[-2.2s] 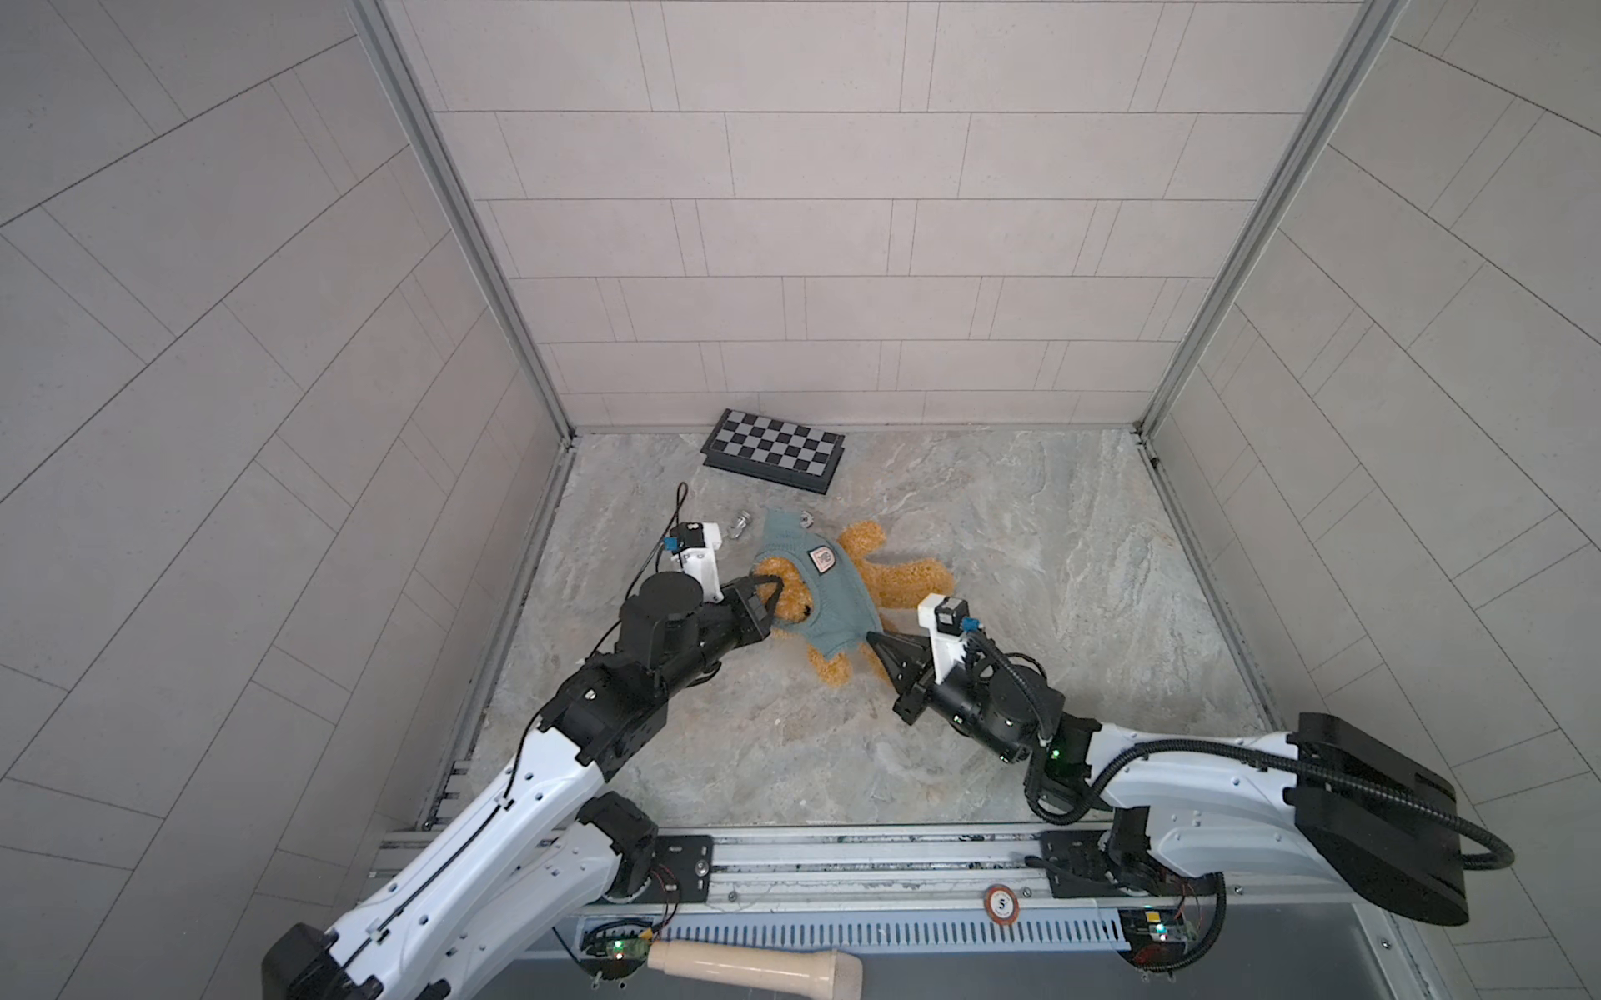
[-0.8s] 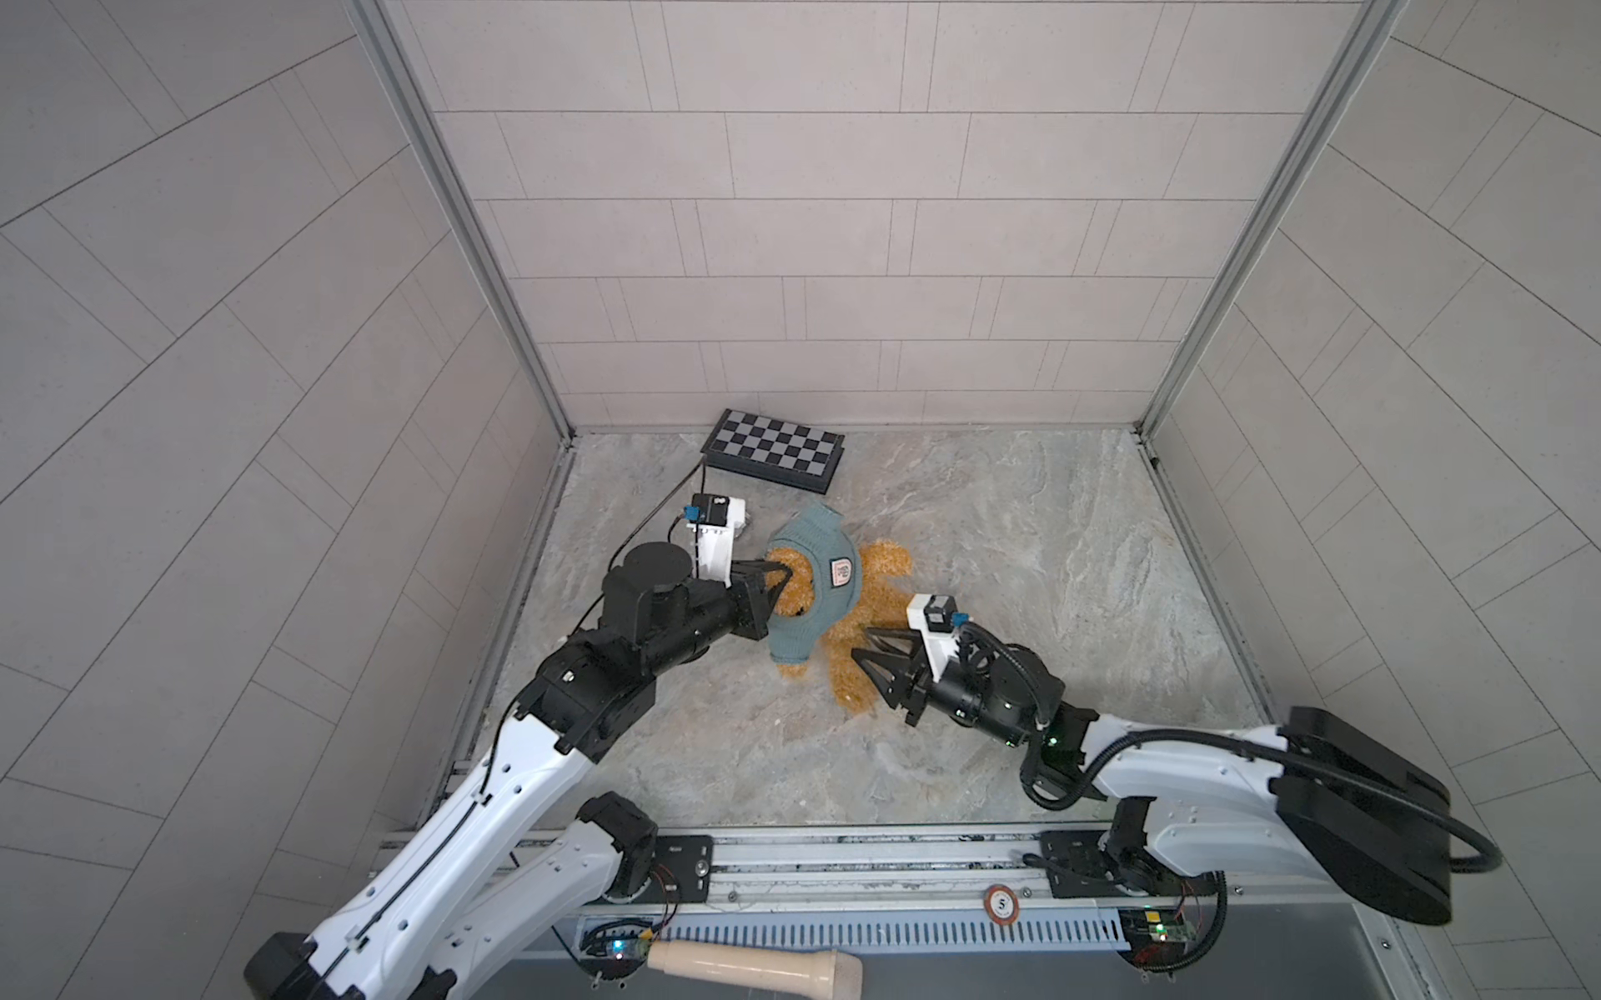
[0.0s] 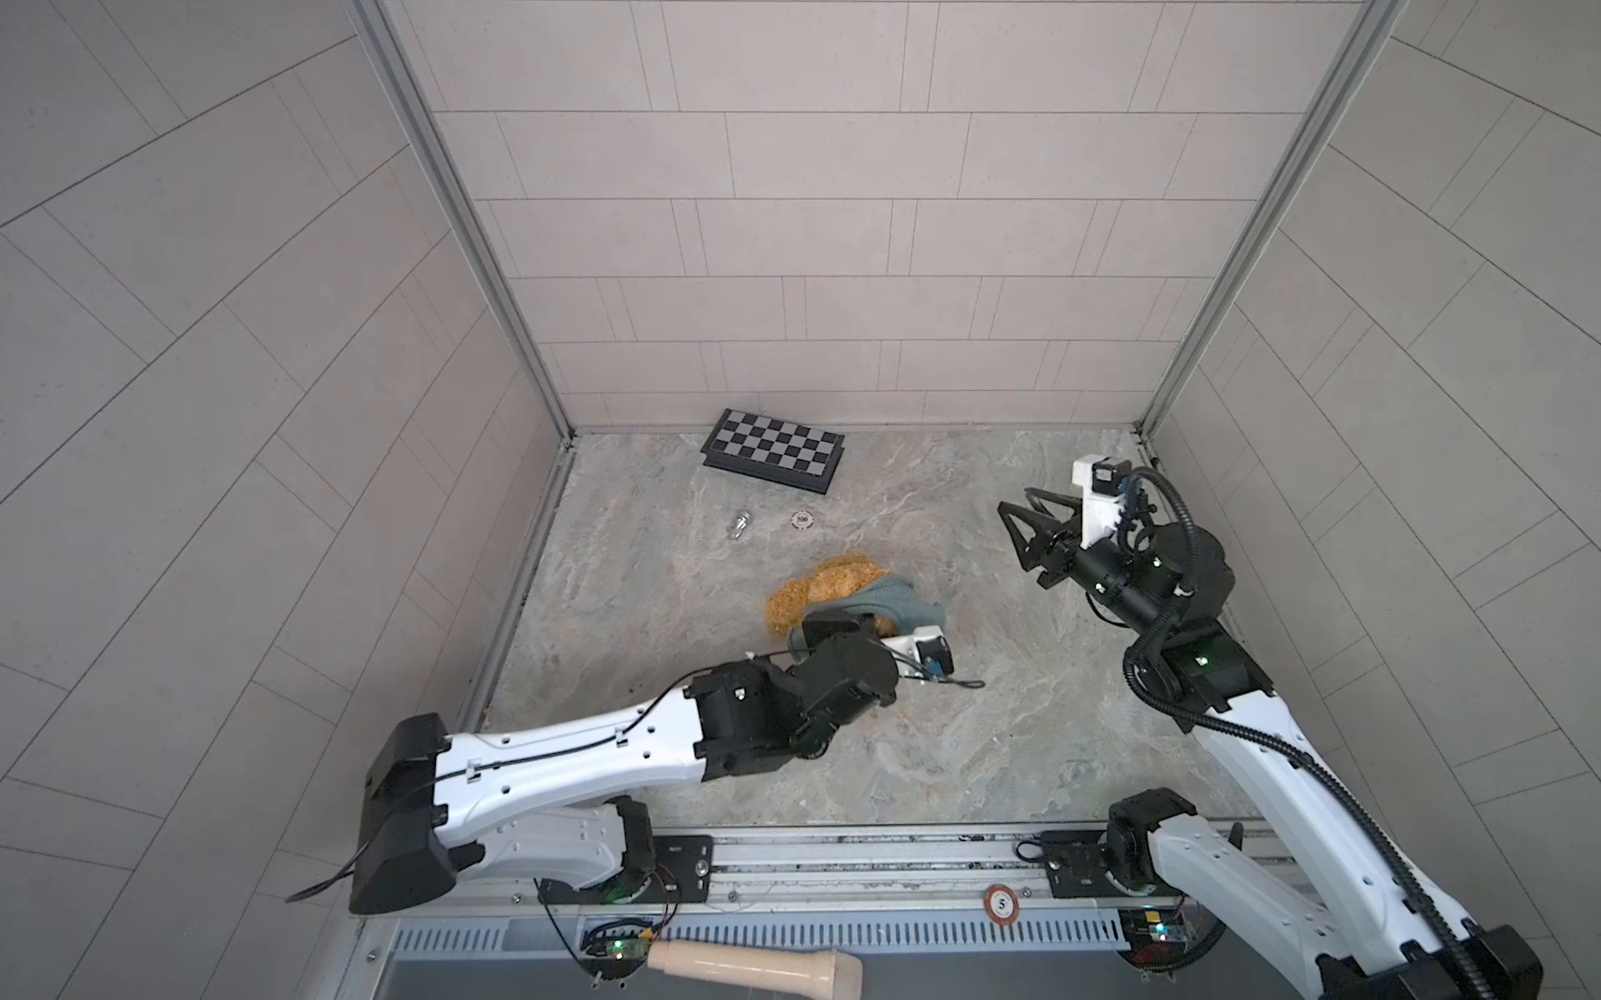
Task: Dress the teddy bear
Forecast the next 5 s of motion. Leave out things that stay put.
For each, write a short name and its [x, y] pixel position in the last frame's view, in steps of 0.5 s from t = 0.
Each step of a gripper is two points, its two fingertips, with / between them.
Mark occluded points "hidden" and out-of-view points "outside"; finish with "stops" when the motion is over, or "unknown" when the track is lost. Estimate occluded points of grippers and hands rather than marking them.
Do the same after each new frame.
brown teddy bear: [843, 612] [831, 654] [828, 662] [828, 664] [828, 665] [826, 665] [825, 667] [825, 671] [827, 667] [829, 647] [832, 628]
grey-blue sweater: [881, 615] [868, 713] [866, 735] [864, 739] [858, 742] [853, 743] [852, 738] [853, 722] [844, 682] [839, 642] [834, 603]
left gripper: [845, 615]/[836, 615] [848, 730]/[838, 730] [846, 756]/[836, 756] [844, 757]/[834, 757] [843, 757]/[833, 757] [843, 757]/[833, 757] [845, 755]/[835, 755] [850, 745]/[840, 745] [848, 712]/[843, 714] [831, 666]/[830, 672] [813, 620]/[817, 631]
right gripper: [1028, 490]/[998, 505] [928, 600]/[917, 628] [906, 648]/[893, 684] [892, 691]/[883, 725] [881, 707]/[876, 732] [872, 716]/[869, 732] [860, 711]/[858, 721] [843, 678]/[841, 688] [834, 627]/[829, 640] [868, 609]/[856, 628] [901, 590]/[883, 616]

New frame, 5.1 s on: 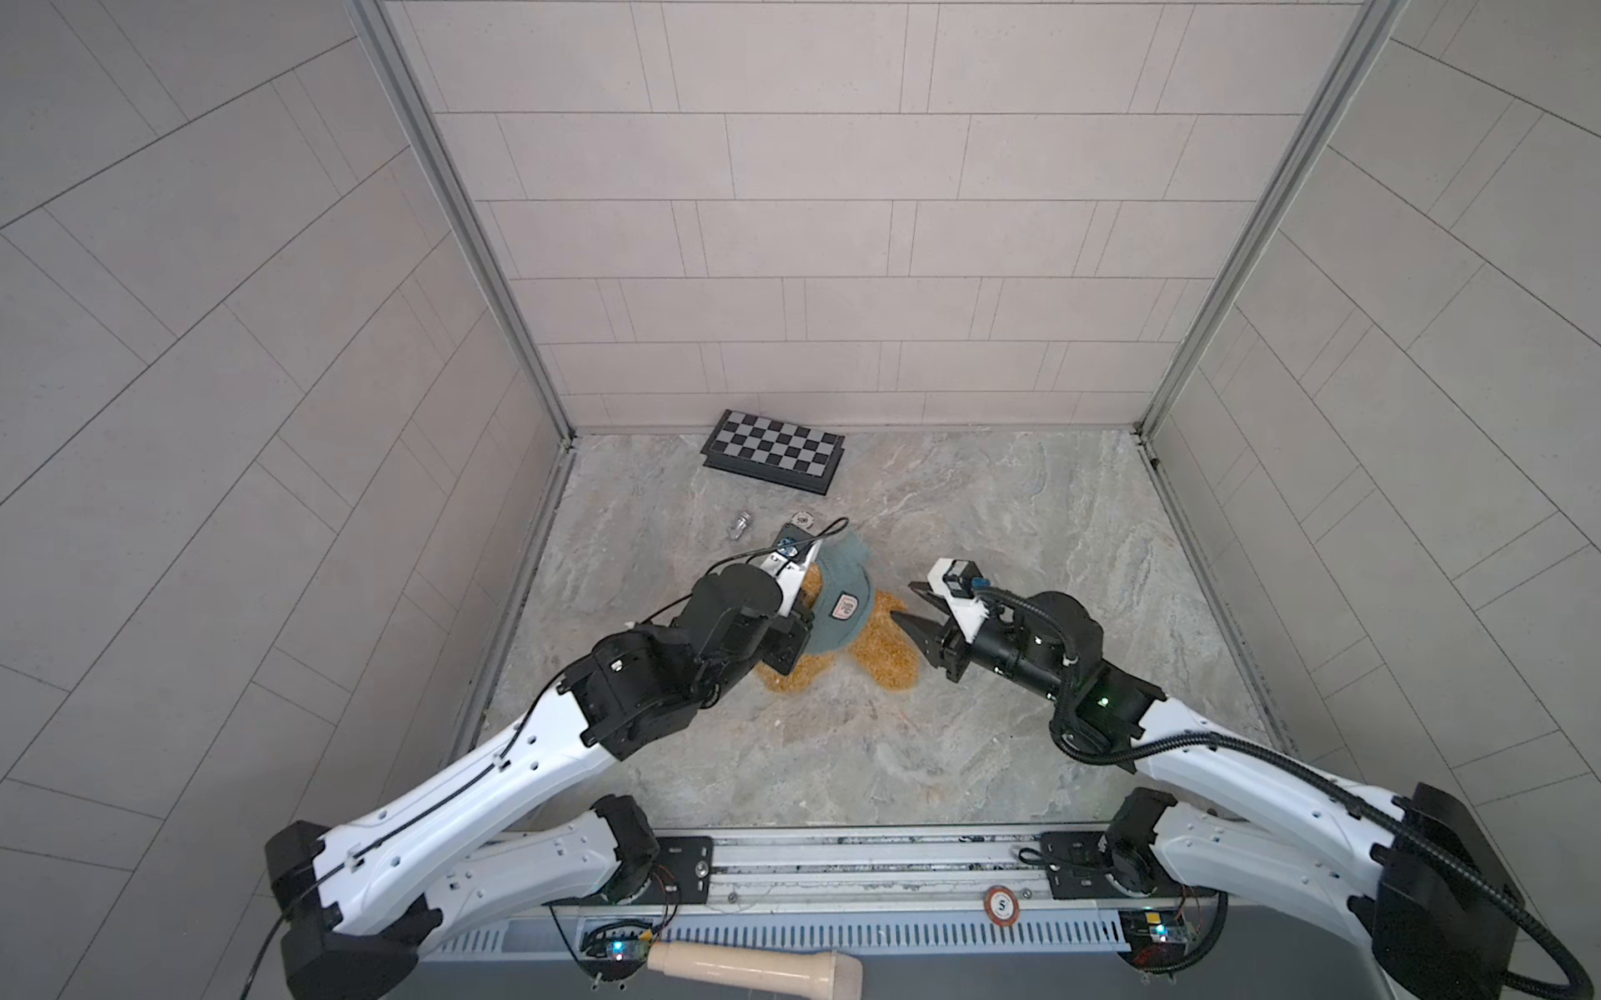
brown teddy bear: [833, 623] [830, 621] [828, 625] [828, 625] [823, 625] [827, 629] [830, 635] [839, 652] [843, 657] stops
grey-blue sweater: [833, 592] [830, 594] [828, 602] [828, 600] [826, 598] [831, 608] [832, 616] [835, 630] [845, 637] [840, 641] [833, 650]
right gripper: [910, 585]/[891, 612] [897, 593]/[880, 611] [858, 614]/[848, 622] [854, 602]/[845, 614] [870, 599]/[866, 604] [870, 588]/[868, 593] [876, 587]/[869, 598] [915, 585]/[889, 618] [894, 588]/[877, 615] [886, 605]/[882, 611] [884, 615]/[880, 621]

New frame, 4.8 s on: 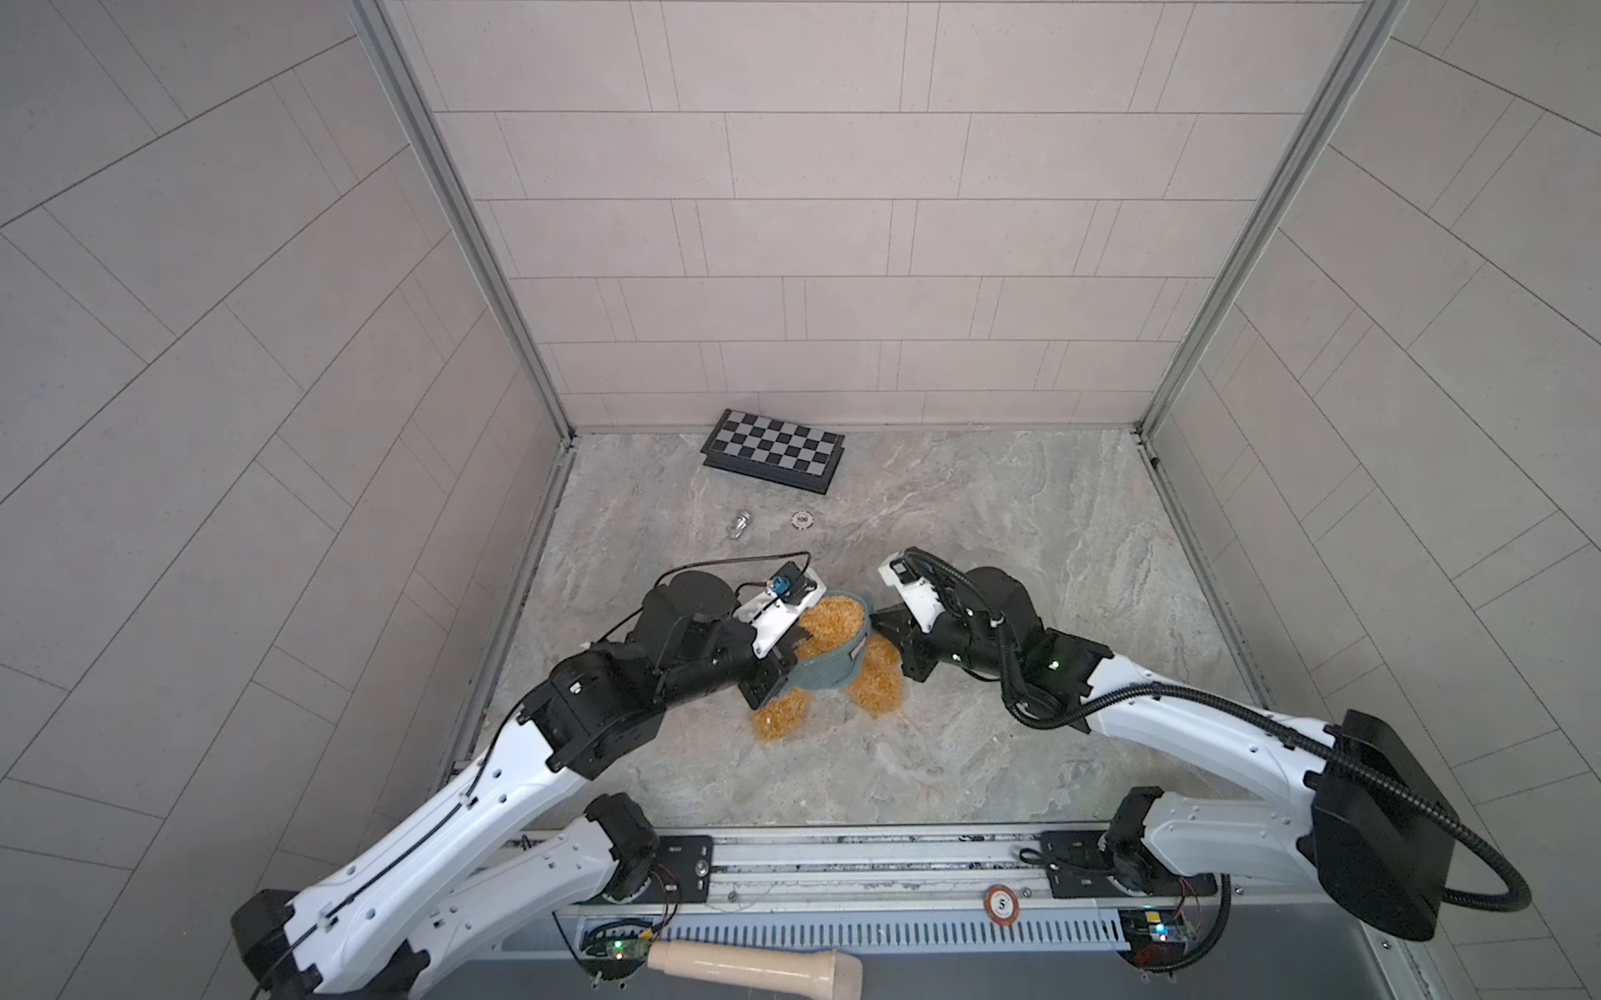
brown teddy bear: [833, 660] [831, 667] [831, 669] [831, 676] [831, 678] [831, 679] [834, 673] [843, 654] [851, 636] [861, 631] [870, 629]
grey-blue sweater: [833, 647] [833, 652] [833, 654] [829, 671] [828, 676] [828, 677] [832, 667] [841, 641] [851, 615] [855, 606] [857, 601]
left gripper: [805, 630]/[808, 640] [803, 635]/[805, 645] [797, 635]/[800, 645] [801, 643]/[804, 653] [802, 646]/[805, 656] [801, 647]/[804, 657] [800, 641]/[803, 653] [800, 623]/[803, 641] [800, 606]/[803, 630] [800, 595]/[801, 614] [799, 586]/[799, 597]
right gripper: [873, 612]/[870, 620] [896, 618]/[891, 623] [953, 586]/[928, 636] [876, 597]/[863, 660] [847, 611]/[841, 662] [843, 621]/[839, 657] [851, 623]/[848, 647] [877, 610]/[873, 627] [903, 597]/[898, 607] [917, 594]/[911, 602] [929, 593]/[922, 602]

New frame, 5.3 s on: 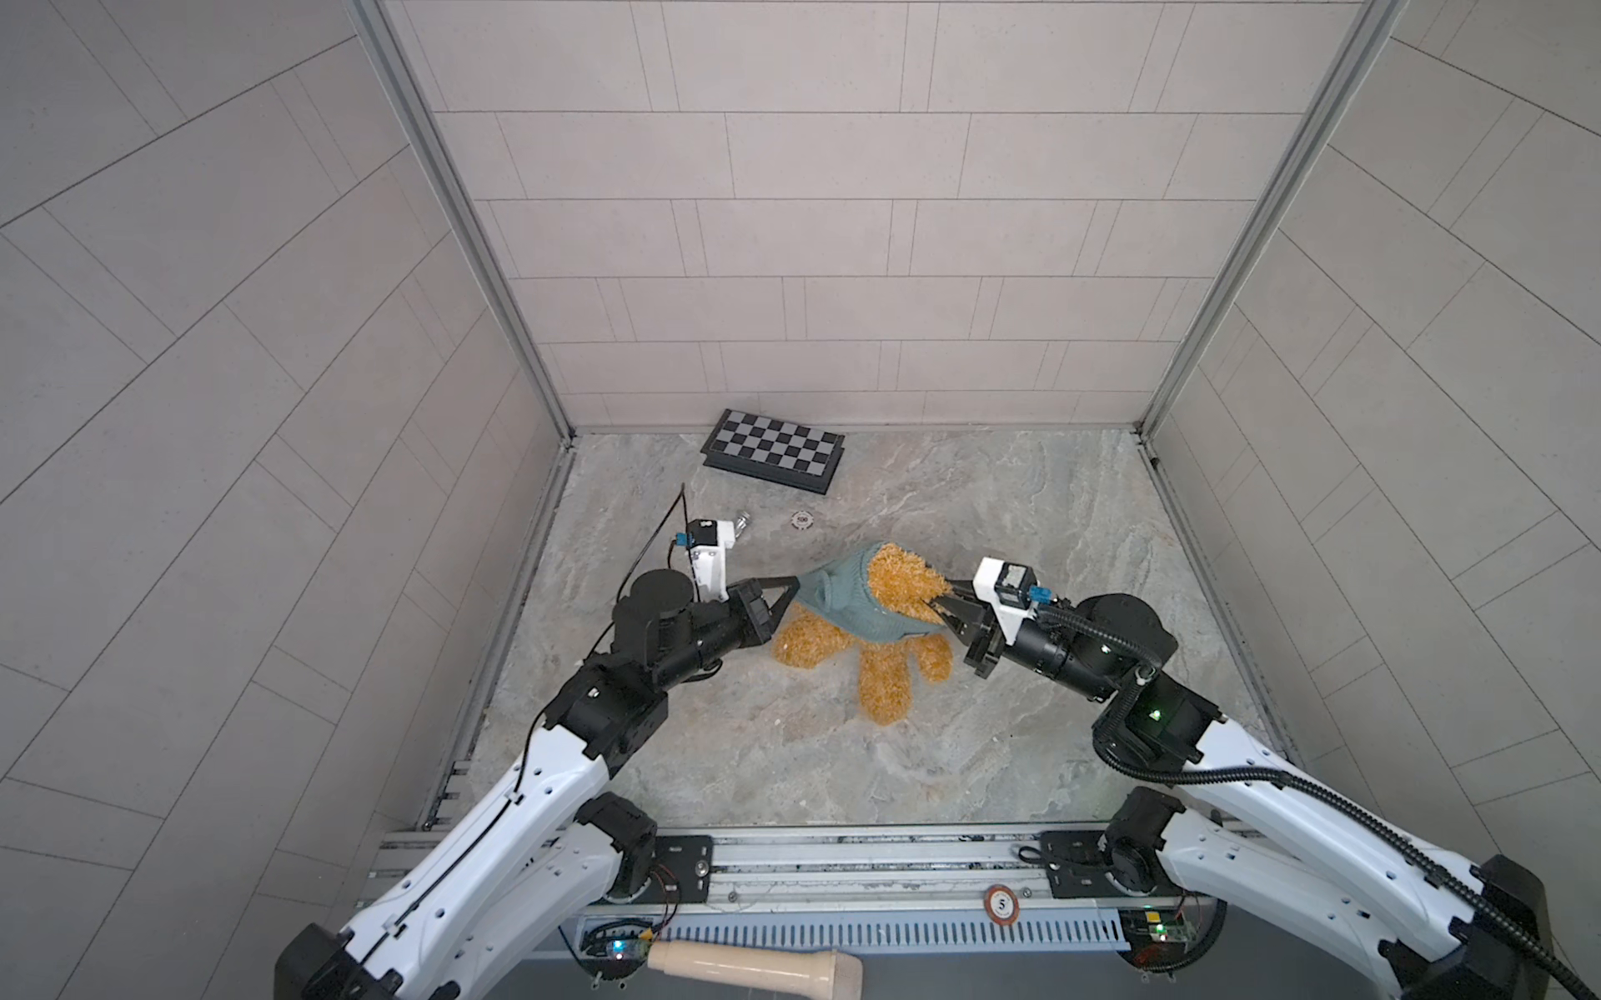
brown teddy bear: [876, 627] [903, 655] [903, 662] [903, 665] [896, 652] [890, 640] [888, 634] [894, 641] [902, 656] [908, 670] [912, 672]
grey-blue sweater: [858, 597] [878, 632] [879, 639] [878, 642] [879, 631] [880, 619] [879, 614] [877, 621] [884, 640] [891, 658] [897, 662]
left gripper: [798, 580]/[798, 587] [828, 615]/[828, 625] [830, 624]/[830, 633] [828, 630]/[828, 637] [835, 616]/[835, 624] [841, 601]/[841, 611] [839, 595]/[839, 604] [828, 604]/[828, 612] [841, 625]/[841, 633] [854, 645]/[854, 653] [864, 651]/[864, 659]
right gripper: [936, 592]/[928, 602] [928, 602]/[918, 612] [929, 608]/[920, 616] [931, 610]/[923, 618] [931, 603]/[923, 611] [931, 597]/[923, 604] [934, 595]/[926, 602] [939, 602]/[931, 610] [931, 613]/[923, 620] stops

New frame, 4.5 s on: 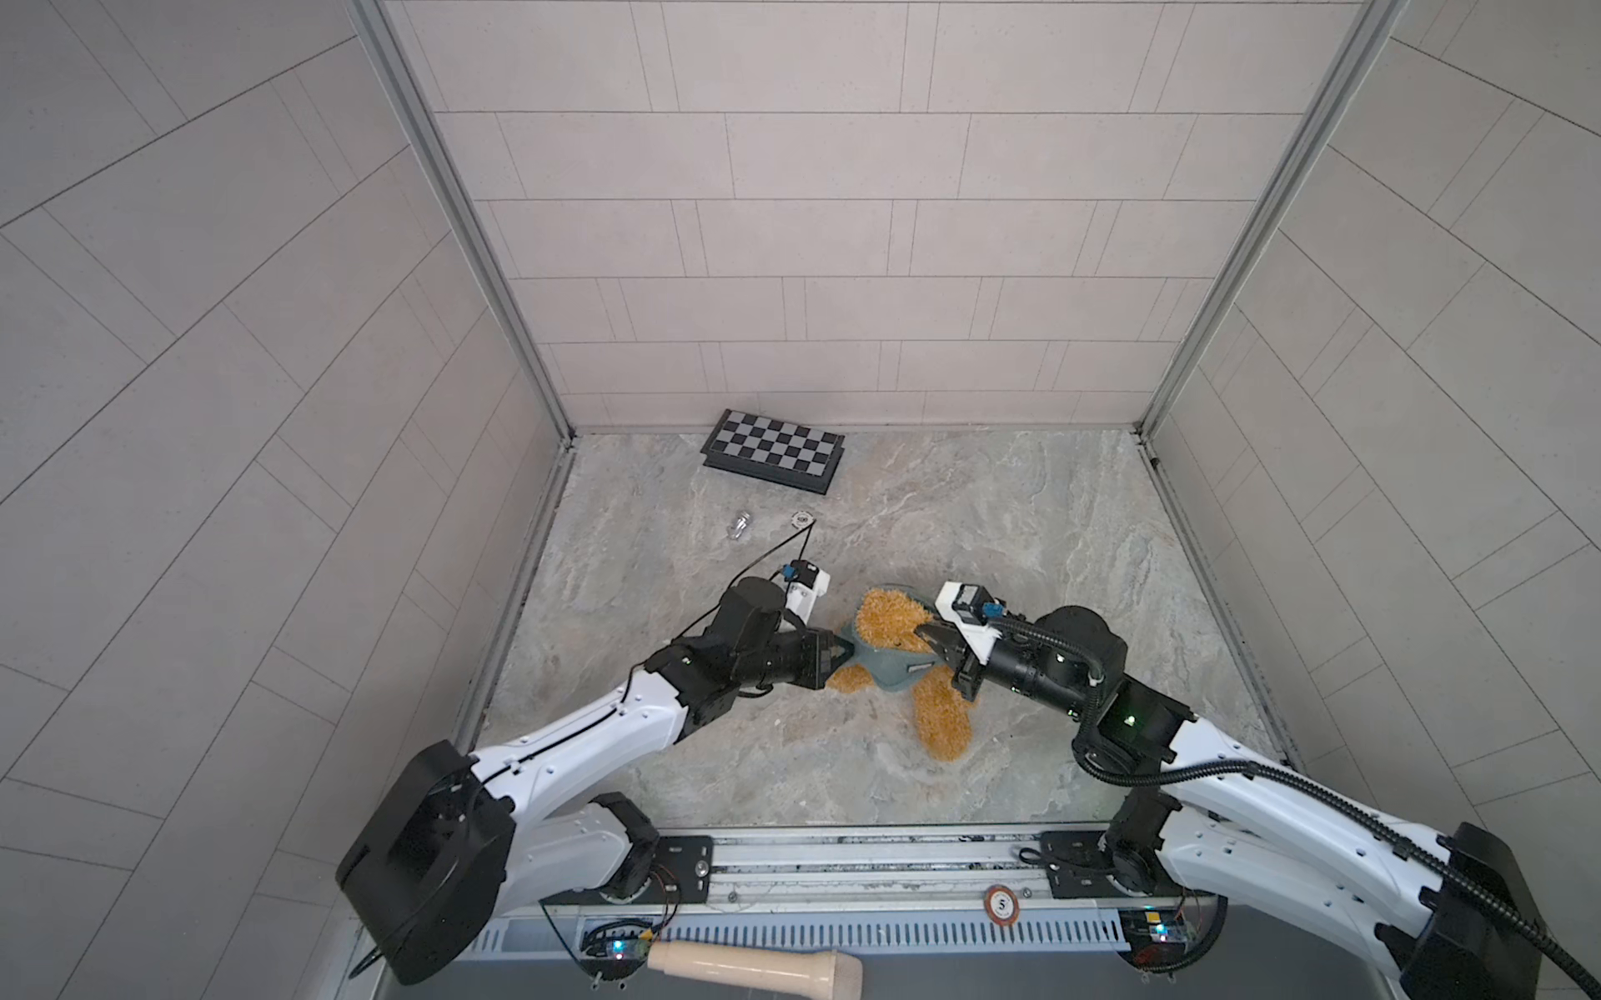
brown teddy bear: [908, 670] [912, 671] [913, 677] [899, 667] [888, 667] [885, 677] [888, 681] [887, 667] [881, 663] [858, 644] [851, 649]
grey-blue sweater: [891, 657] [897, 661] [898, 667] [888, 662] [882, 664] [880, 670] [878, 668] [875, 655] [868, 653] [852, 634] [844, 638]
left gripper: [853, 645]/[853, 652] [864, 651]/[864, 658] [858, 660]/[858, 667] [863, 650]/[866, 659] [878, 642]/[883, 652] [881, 641]/[886, 651] [862, 640]/[867, 651] [840, 637]/[845, 649] [831, 635]/[836, 647] [810, 622]/[814, 632] [801, 630]/[804, 640]

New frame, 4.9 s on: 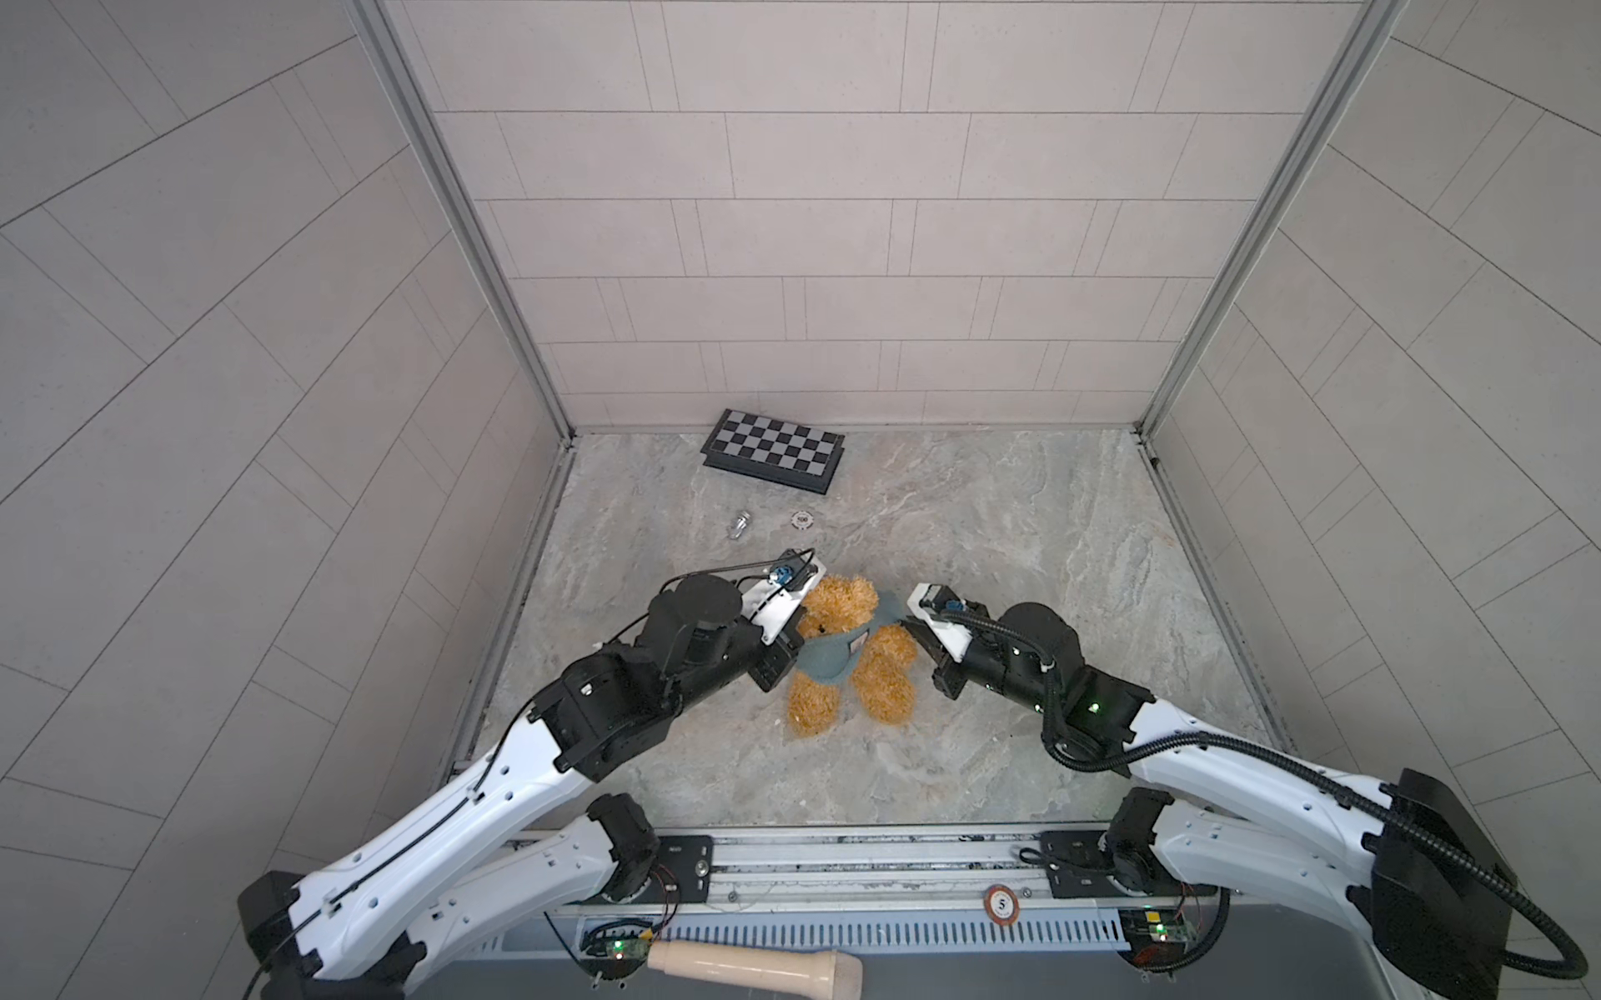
brown teddy bear: [850, 650] [858, 640] [873, 667] [870, 665] [858, 671] [845, 677] [843, 683] [857, 692] [879, 691] [887, 696] [894, 701]
grey-blue sweater: [843, 640] [848, 627] [858, 665] [858, 660] [848, 663] [839, 666] [835, 673] [840, 688] [857, 691] [870, 698] [883, 706]
left gripper: [800, 630]/[803, 640] [803, 627]/[808, 637] [825, 652]/[831, 662] [825, 650]/[831, 660] [818, 644]/[822, 654] [810, 638]/[813, 648] [805, 636]/[807, 646] [804, 640]/[805, 648] [816, 670]/[816, 678] [842, 674]/[841, 681] [868, 677]/[865, 684]
right gripper: [903, 615]/[898, 623] [941, 602]/[923, 635] [881, 583]/[868, 652] [863, 597]/[856, 630] [856, 604]/[850, 638] [850, 611]/[844, 645] [852, 637]/[842, 665] [870, 692]/[847, 704] [891, 718]/[863, 718] [910, 725]/[882, 726] [929, 731]/[902, 733]

